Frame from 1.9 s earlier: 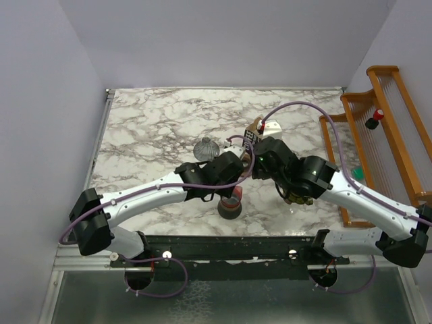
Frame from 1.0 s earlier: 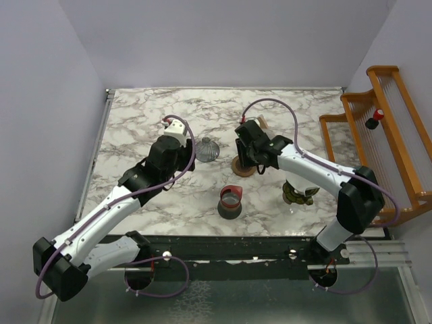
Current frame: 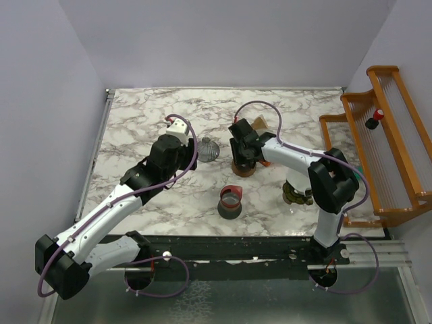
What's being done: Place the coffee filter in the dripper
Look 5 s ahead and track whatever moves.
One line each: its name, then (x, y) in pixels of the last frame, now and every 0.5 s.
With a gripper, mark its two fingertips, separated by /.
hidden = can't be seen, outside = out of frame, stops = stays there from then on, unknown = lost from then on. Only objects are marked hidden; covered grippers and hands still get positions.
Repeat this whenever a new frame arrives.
wooden ring dripper holder: (244, 166) (244, 166) (244, 166) (242, 163) (237, 150) (232, 137) (226, 142) (223, 146) (222, 146) (222, 150) (223, 159)
robot's left gripper: (183, 150)/(197, 153) (183, 150)/(197, 153) (184, 151)/(197, 153) (183, 150)/(197, 153) (183, 149)/(201, 152) (201, 143)/(215, 144) (211, 149)/(219, 148) (212, 149)/(216, 148) (214, 149)/(215, 148) (214, 152)/(215, 151) (214, 162)/(214, 161)
robot's right gripper: (236, 162)/(243, 160) (237, 164)/(243, 163) (240, 164)/(240, 163) (238, 161)/(239, 161) (234, 139)/(235, 138) (230, 137)/(230, 136) (221, 145)/(221, 145) (220, 147)/(220, 146) (220, 146)/(220, 146) (220, 148)/(228, 144) (236, 164)/(249, 149)

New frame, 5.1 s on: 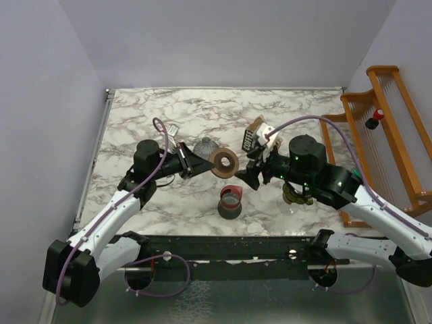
wooden ring dripper holder: (223, 163) (218, 161) (219, 163) (219, 164) (218, 164) (217, 163) (223, 155) (225, 149) (233, 139) (236, 145) (231, 158)
robot's left gripper: (213, 165)/(214, 164) (207, 163)/(207, 162) (207, 165)/(207, 164) (207, 166)/(207, 165) (207, 166)/(207, 165) (206, 167)/(206, 165) (205, 171)/(206, 164) (200, 161)/(206, 161) (203, 163)/(210, 165) (218, 166)/(223, 168) (219, 164)/(222, 164)
robot's right gripper: (235, 173)/(245, 156) (226, 199)/(227, 177) (222, 187)/(224, 173) (221, 180)/(222, 174) (221, 176)/(221, 174) (221, 175)/(221, 173) (224, 167)/(225, 165) (228, 154)/(229, 152) (240, 137)/(242, 135) (246, 142)/(247, 141) (245, 152)/(245, 152)

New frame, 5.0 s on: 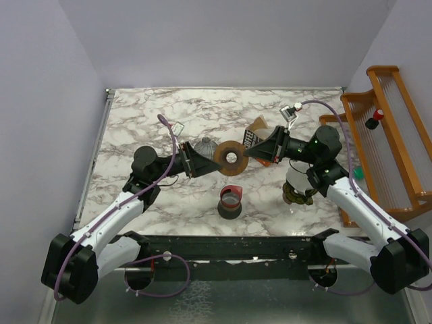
wooden ring dripper holder: (231, 158) (232, 159) (232, 159) (233, 163) (229, 174) (228, 185) (228, 189) (230, 191) stops
robot's left gripper: (219, 164)/(222, 164) (219, 159)/(218, 160) (219, 160)/(219, 160) (220, 164)/(219, 164) (217, 174)/(217, 174) (216, 186)/(216, 186) (217, 188)/(217, 188) (219, 191)/(219, 191) (220, 192)/(220, 192) (220, 194)/(220, 192) (219, 196)/(220, 192)
robot's right gripper: (245, 152)/(245, 152) (246, 152)/(246, 151) (248, 153)/(247, 153) (248, 154)/(249, 153) (258, 141)/(268, 138) (261, 142)/(272, 138) stops

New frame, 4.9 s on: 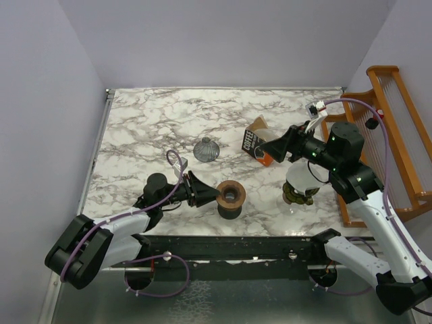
ribbed glass dripper cone: (207, 150) (207, 150) (207, 150) (207, 150) (207, 150) (207, 150) (207, 150) (206, 150) (206, 150) (202, 150) (203, 134)
robot's left gripper: (219, 195)/(220, 192) (218, 198)/(220, 193) (209, 184)/(215, 179) (199, 148)/(209, 146) (193, 137)/(205, 136) (196, 135)/(204, 135) (197, 139)/(205, 139) (201, 139)/(204, 139) (202, 140)/(202, 140) (201, 139)/(201, 139) (200, 125)/(200, 125)
robot's right gripper: (262, 145)/(273, 141) (262, 145)/(273, 141) (264, 141)/(278, 136) (274, 133)/(290, 130) (280, 138)/(297, 135) (281, 139)/(297, 136) (280, 139)/(297, 136) (281, 139)/(297, 136) (281, 140)/(297, 136) (279, 141)/(295, 137) (270, 141)/(284, 138)

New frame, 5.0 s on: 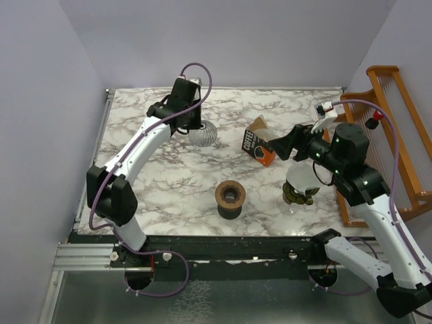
ribbed glass dripper cone: (203, 134) (221, 131) (236, 139) (238, 138) (240, 138) (241, 137) (237, 135) (221, 143) (210, 157) stops
robot's left gripper: (200, 124)/(200, 124) (208, 124)/(208, 124) (217, 133)/(217, 133) (220, 133)/(220, 133) (221, 132)/(221, 132) (217, 137)/(222, 137) (201, 142)/(212, 143) (188, 135)/(202, 137) (185, 135)/(199, 138) (184, 140)/(198, 143) (186, 144)/(198, 147)
robot's right gripper: (269, 141)/(284, 138) (258, 140)/(269, 139) (253, 140)/(258, 139) (252, 142)/(252, 141) (252, 142)/(252, 142) (252, 142)/(252, 142) (257, 133)/(257, 133) (227, 151)/(227, 151) (218, 171)/(218, 171) (218, 170)/(218, 170) (218, 168)/(218, 168)

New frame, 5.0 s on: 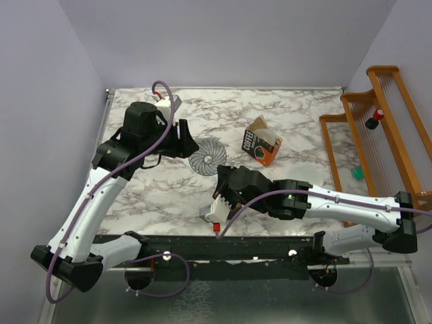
ribbed glass dripper cone: (207, 157) (207, 156) (206, 157) (205, 159) (206, 161) (208, 163) (213, 167) (215, 165) (218, 167) (221, 168) (222, 168)
robot's left gripper: (186, 144)/(198, 147) (191, 147)/(197, 148) (196, 151)/(196, 151) (196, 152)/(196, 152) (196, 155)/(196, 155) (199, 157)/(199, 157) (205, 161)/(205, 161) (207, 159)/(207, 159) (210, 161)/(210, 161) stops
robot's right gripper: (218, 168)/(218, 168) (217, 167)/(217, 167) (217, 167)/(217, 167) (222, 168)/(218, 160) (224, 164)/(231, 140) (224, 151)/(238, 134) (226, 155)/(236, 146) (224, 164)/(230, 160) (228, 163)/(230, 162) (231, 163)/(234, 162) (234, 163)/(236, 162)

